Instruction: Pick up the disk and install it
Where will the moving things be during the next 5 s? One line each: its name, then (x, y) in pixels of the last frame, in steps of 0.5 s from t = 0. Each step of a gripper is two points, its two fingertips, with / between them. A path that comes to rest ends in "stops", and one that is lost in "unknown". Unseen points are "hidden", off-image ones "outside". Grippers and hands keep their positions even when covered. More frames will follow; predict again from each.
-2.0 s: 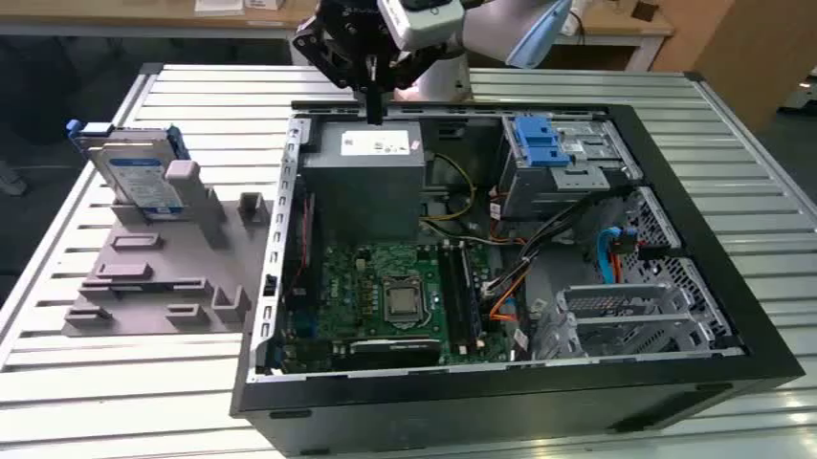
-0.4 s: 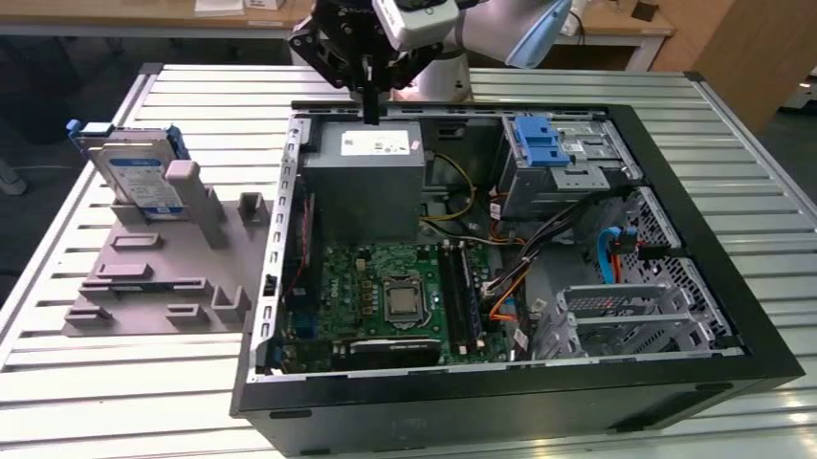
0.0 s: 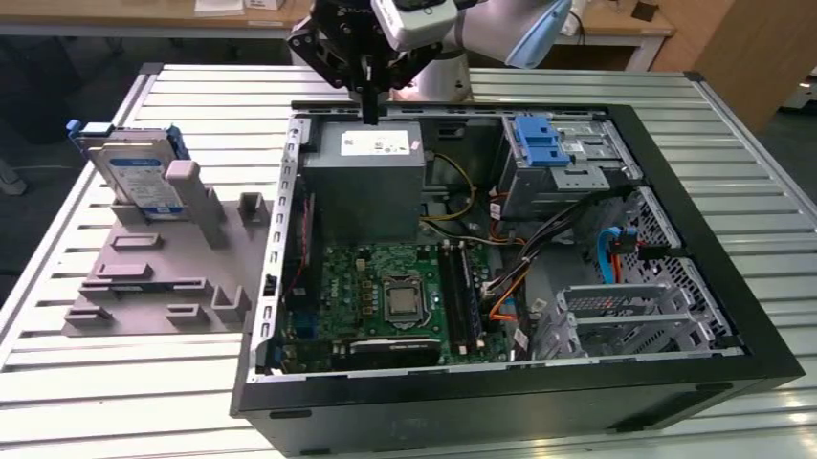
gripper: (370, 120)/(370, 120) (369, 120)/(369, 120) (368, 120)/(367, 120) (366, 120)/(366, 120) (364, 120)/(364, 120) (363, 120)/(362, 120) (360, 120)/(359, 120) (356, 121)/(355, 120) (352, 121)/(351, 121) stops

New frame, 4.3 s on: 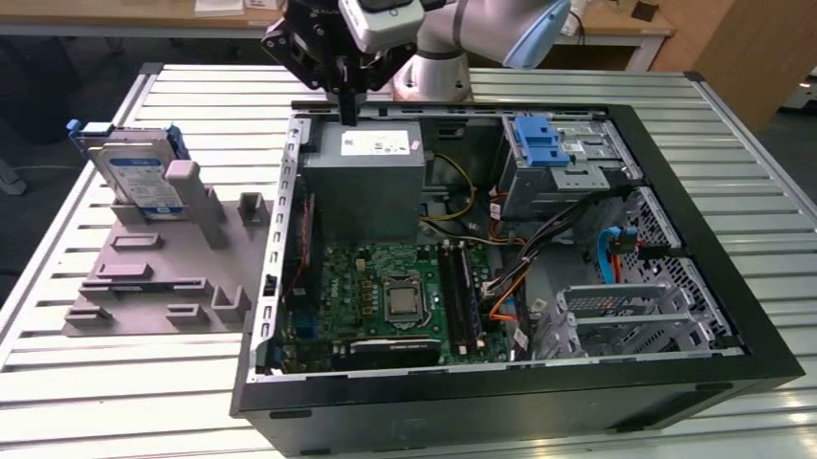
gripper: (350, 121)/(349, 121) (346, 121)/(346, 121) (344, 121)/(343, 121) (341, 121)/(340, 121) (338, 122)/(337, 122) (335, 122)/(335, 122) (333, 122)/(332, 122) (330, 123)/(330, 122) (327, 123)/(327, 123) (324, 123)/(323, 123) (321, 123)/(320, 123)

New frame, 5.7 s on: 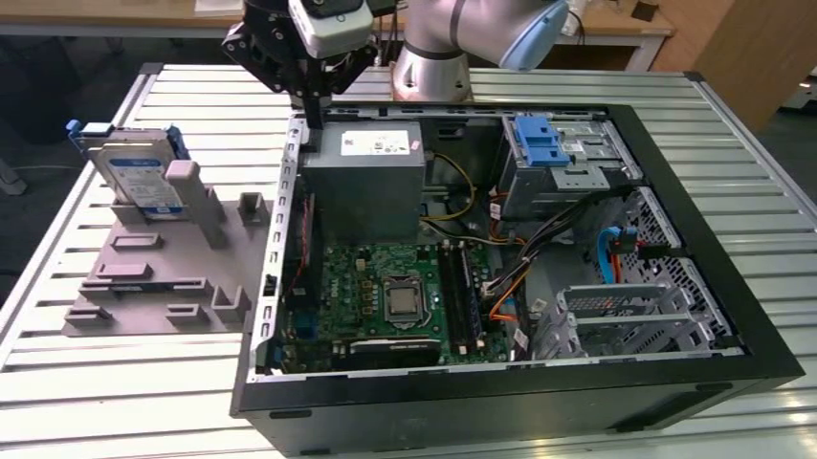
gripper: (317, 124)/(316, 124) (314, 124)/(314, 124) (312, 124)/(311, 124) (309, 125)/(308, 125) (306, 125)/(305, 125) (303, 125)/(302, 125) (300, 125)/(300, 125) (295, 124)/(294, 124) (286, 123)/(285, 123) (275, 121)/(274, 121) (267, 116)/(266, 116)

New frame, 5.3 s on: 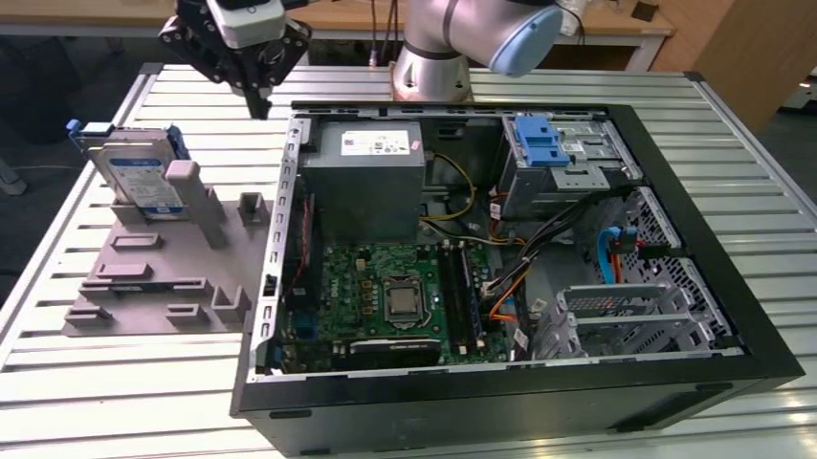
gripper: (261, 114)/(260, 114) (248, 112)/(248, 112) (236, 109)/(235, 109) (224, 108)/(223, 108) (212, 108)/(212, 108) (205, 108)/(204, 108) (204, 108)/(203, 108) (197, 108)/(196, 108) (190, 108)/(190, 108) (185, 108)/(184, 108) (177, 108)/(176, 108)

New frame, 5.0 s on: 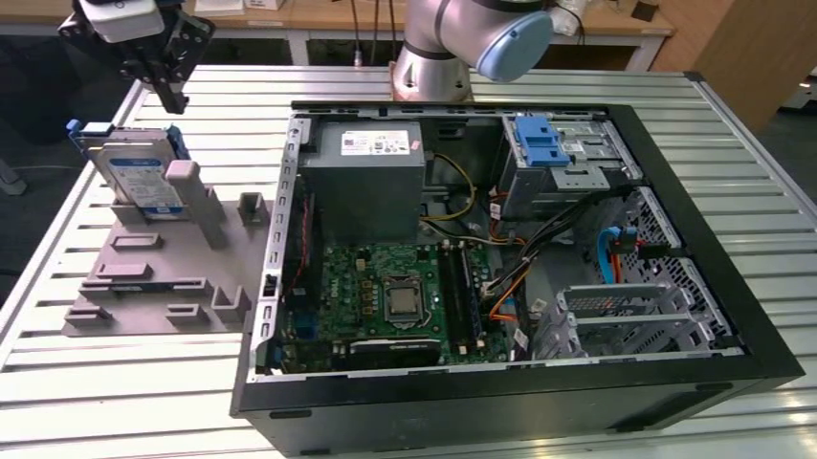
gripper: (177, 108)/(176, 108) (163, 108)/(163, 108) (151, 109)/(150, 109) (143, 108)/(143, 108) (143, 108)/(142, 108) (135, 107)/(135, 107) (123, 107)/(123, 107) (121, 106)/(120, 106) (116, 106)/(116, 106) (108, 106)/(108, 106) (103, 109)/(103, 109)

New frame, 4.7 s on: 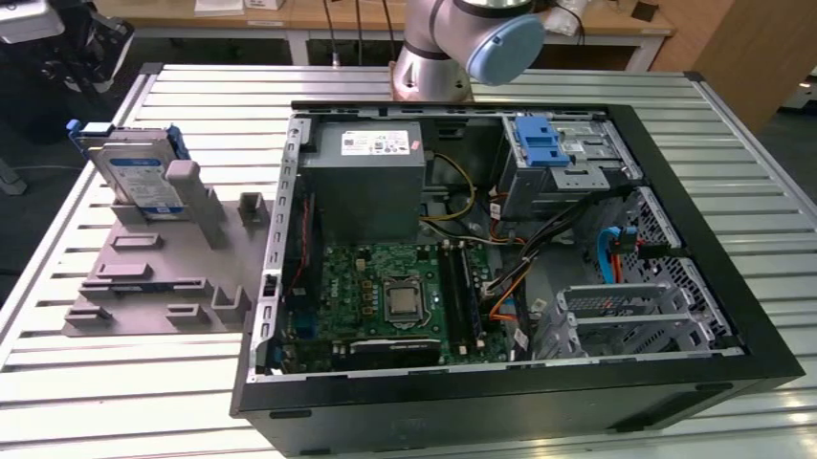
gripper: (106, 107)/(106, 107) (99, 109)/(99, 109) (91, 109)/(91, 109) stops

